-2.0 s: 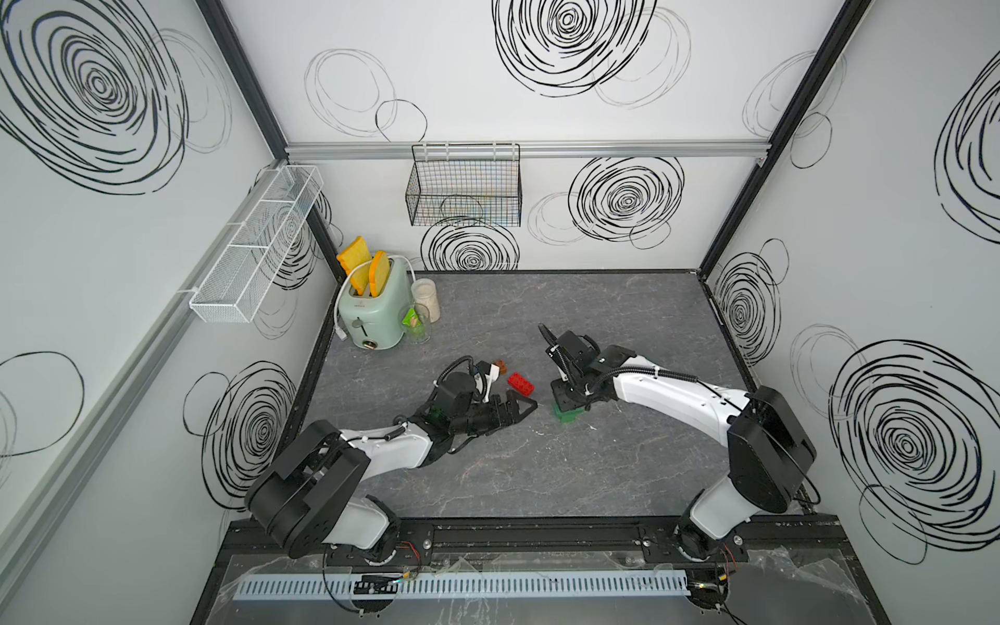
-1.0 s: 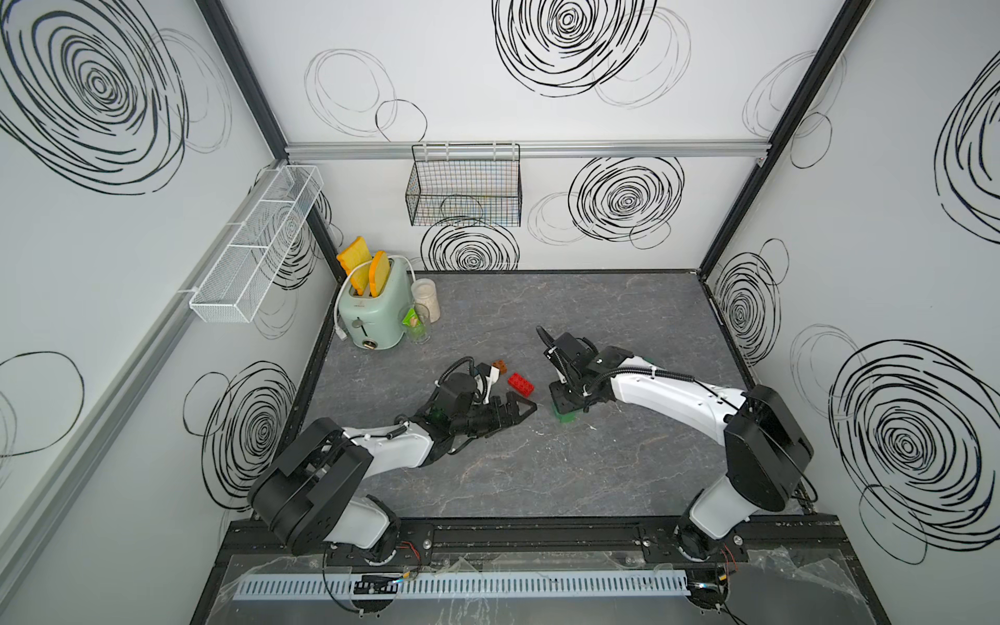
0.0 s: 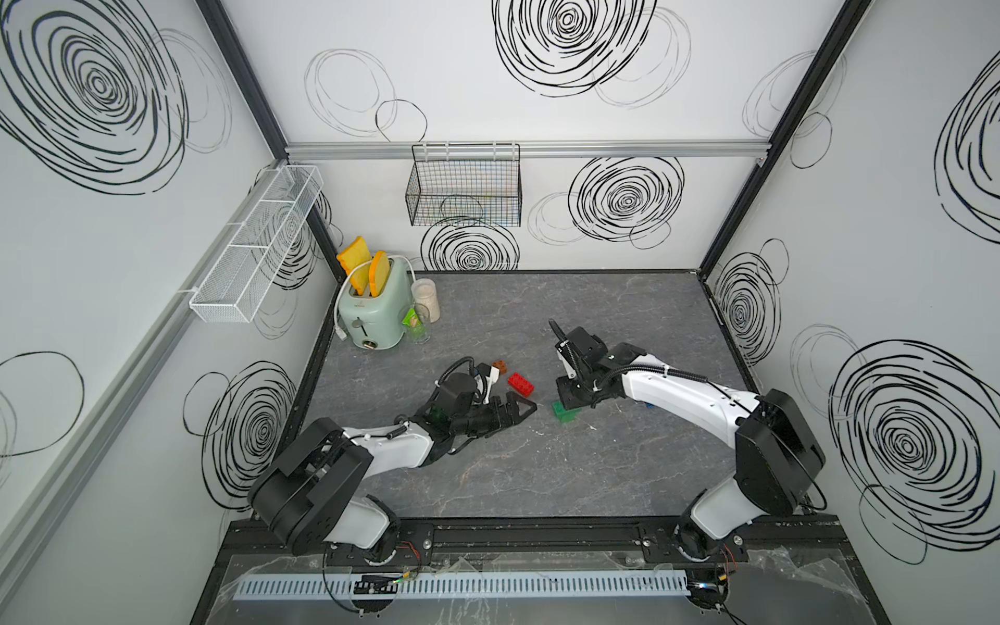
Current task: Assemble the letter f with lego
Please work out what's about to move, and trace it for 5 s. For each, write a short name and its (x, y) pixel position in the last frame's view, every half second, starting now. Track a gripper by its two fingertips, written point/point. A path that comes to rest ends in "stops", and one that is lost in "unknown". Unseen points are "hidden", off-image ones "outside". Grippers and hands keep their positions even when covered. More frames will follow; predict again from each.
left gripper: (537, 406)/(530, 400) (542, 411)/(534, 403) (547, 414)/(539, 406) (548, 415)/(540, 407) (548, 415)/(540, 407) (544, 413)/(537, 405) (515, 395)/(505, 386) (508, 394)/(498, 384) (506, 394)/(497, 384) (500, 391)/(491, 381) (475, 377)/(462, 368)
right gripper: (567, 408)/(562, 395) (567, 409)/(562, 397) (567, 409)/(562, 397) (567, 409)/(562, 397) (566, 410)/(561, 397) (562, 411)/(556, 398) (559, 402)/(555, 391) (559, 405)/(555, 392) (556, 406)/(552, 392) (530, 392)/(523, 373) (501, 394)/(493, 376)

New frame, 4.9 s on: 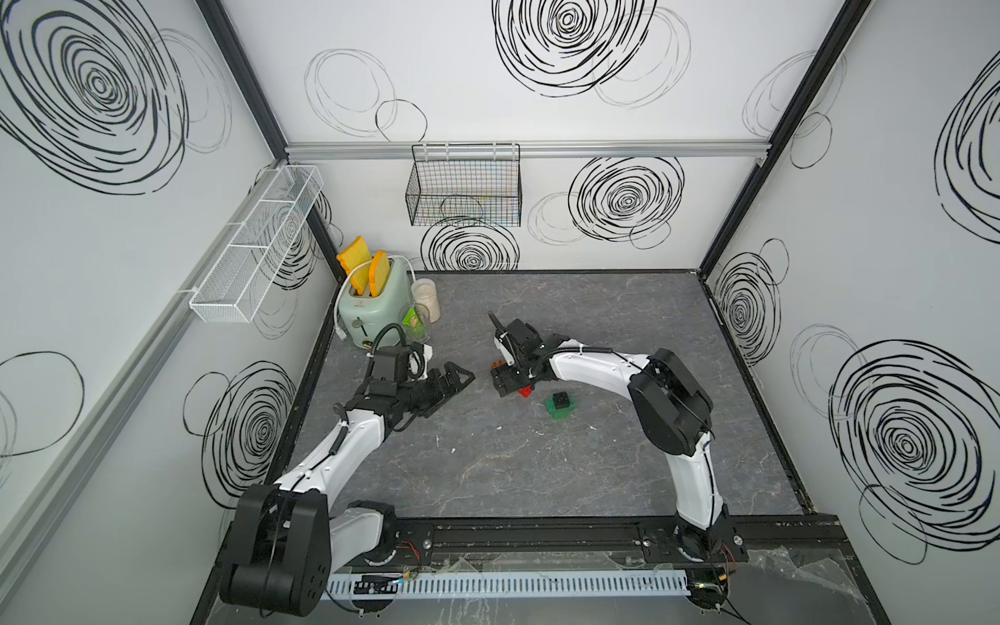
left gripper: (475, 377)/(463, 367) (472, 380)/(459, 370) (472, 380)/(459, 371) (472, 380)/(460, 372) (472, 380)/(461, 372) (492, 387)/(481, 378) (534, 407)/(525, 398) (550, 417)/(541, 408) stops
right gripper: (502, 395)/(494, 377) (495, 389)/(487, 370) (493, 382)/(486, 364) (493, 378)/(487, 362) (495, 377)/(490, 363) (504, 369)/(499, 357) (539, 386)/(534, 372) (557, 403)/(552, 391) stops

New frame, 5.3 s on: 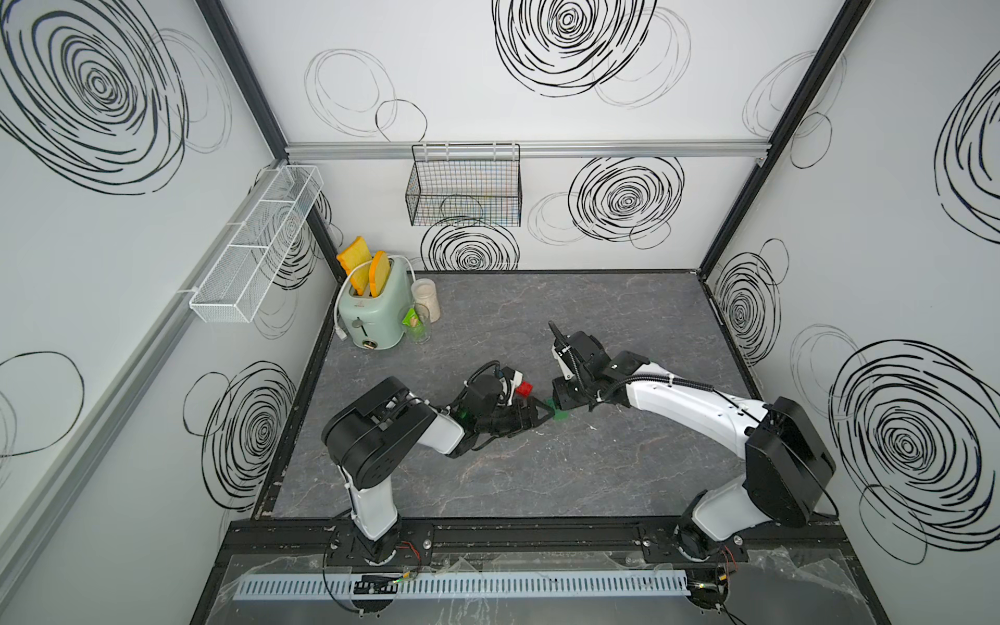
left gripper: (555, 413)/(547, 405) (555, 413)/(547, 405) (555, 413)/(547, 404) (555, 413)/(547, 403) (550, 407)/(541, 398) (542, 398)/(532, 389) (529, 390)/(518, 382) (509, 384)/(497, 376) (489, 379)/(476, 370) (481, 377)/(467, 368) (481, 378)/(467, 369)

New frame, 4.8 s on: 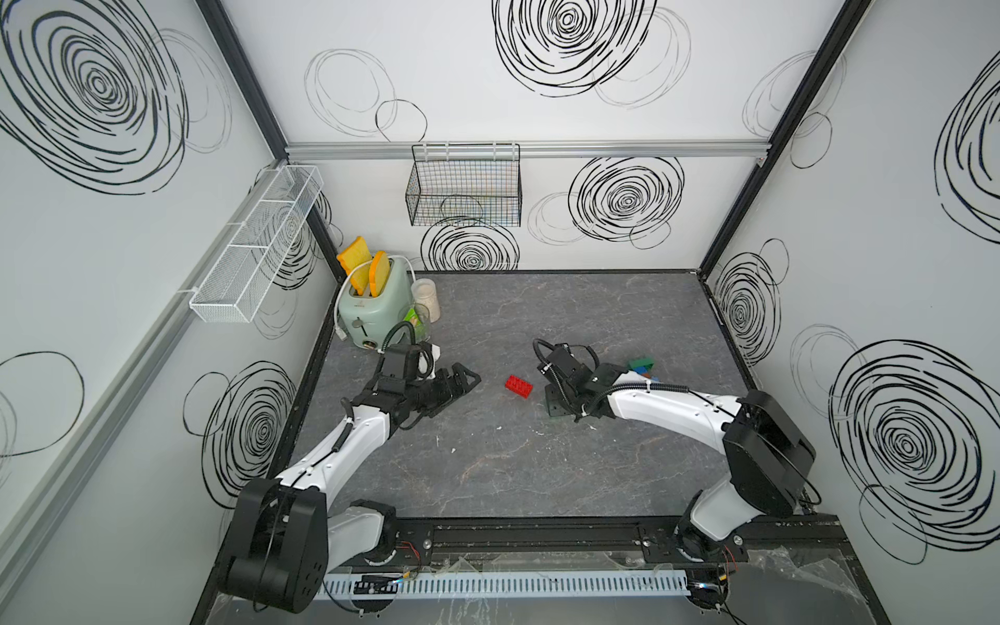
left gripper: (481, 378)/(467, 369) (480, 378)/(467, 369) (480, 378)/(467, 369) (501, 382)/(486, 372) (521, 385)/(506, 375) (542, 389)/(525, 378) (552, 366)/(533, 356) (535, 346)/(515, 337) (468, 340)/(449, 332) (452, 364)/(431, 353) (447, 369)/(427, 358)
right gripper: (555, 413)/(550, 397) (556, 413)/(552, 395) (556, 411)/(552, 394) (562, 396)/(558, 378) (568, 381)/(564, 361) (573, 366)/(570, 345) (573, 366)/(569, 345) (563, 368)/(558, 348) (518, 362)/(514, 343) (500, 370)/(495, 352) (502, 375)/(497, 356)

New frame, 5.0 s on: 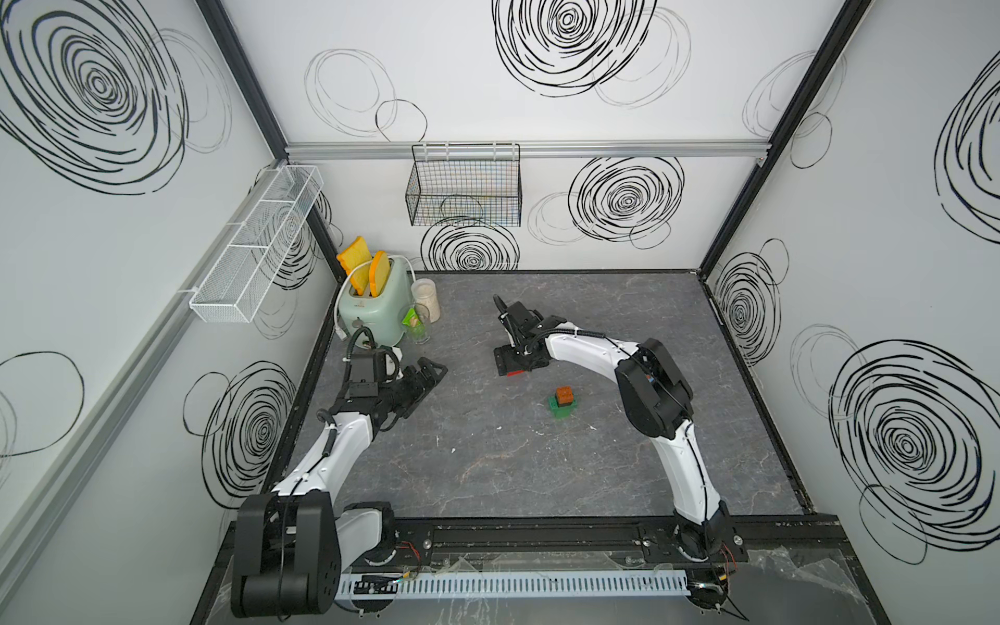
left gripper: (447, 369)/(427, 358) (445, 370)/(425, 359) (445, 370)/(425, 359) (512, 387)/(494, 377) (538, 398)/(519, 388) (552, 403)/(535, 394) stops
right gripper: (502, 375)/(497, 356) (503, 377)/(498, 361) (498, 367)/(494, 353) (541, 359)/(534, 344) (558, 379)/(553, 365) (566, 391)/(561, 377) (564, 398)/(559, 384) stops

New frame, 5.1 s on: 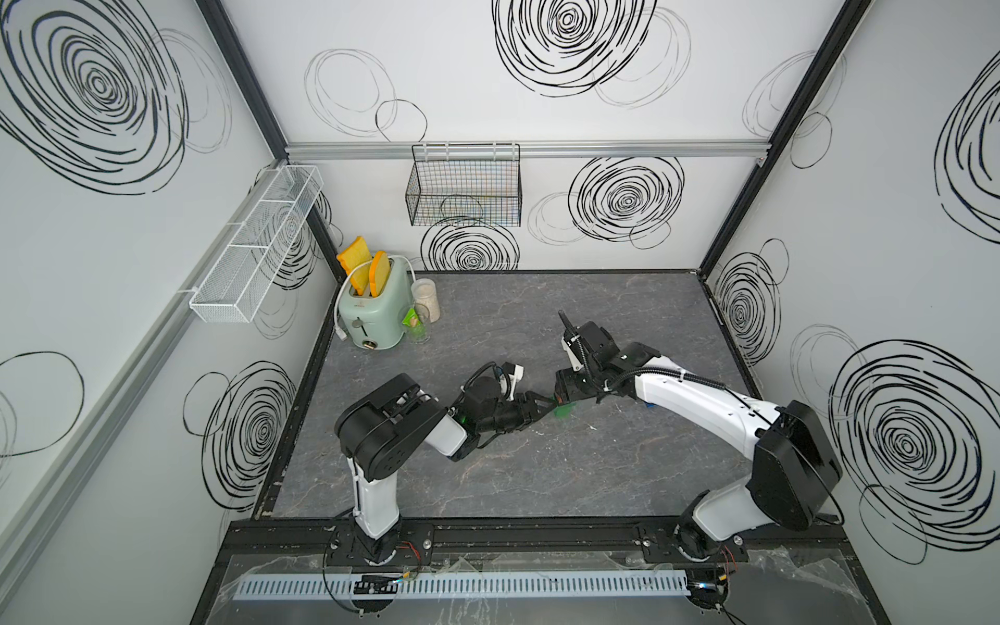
green lego base: (561, 406) (561, 406) (560, 405) (555, 396) (540, 391) (526, 400) stops
orange lego brick: hidden hidden hidden hidden (549, 382) (538, 392) (539, 394) stops
left gripper: (556, 405)/(541, 394) (556, 405)/(541, 394) (554, 399)/(537, 389) (541, 390)/(526, 383) (529, 398)/(518, 387) (534, 412)/(521, 392) stops

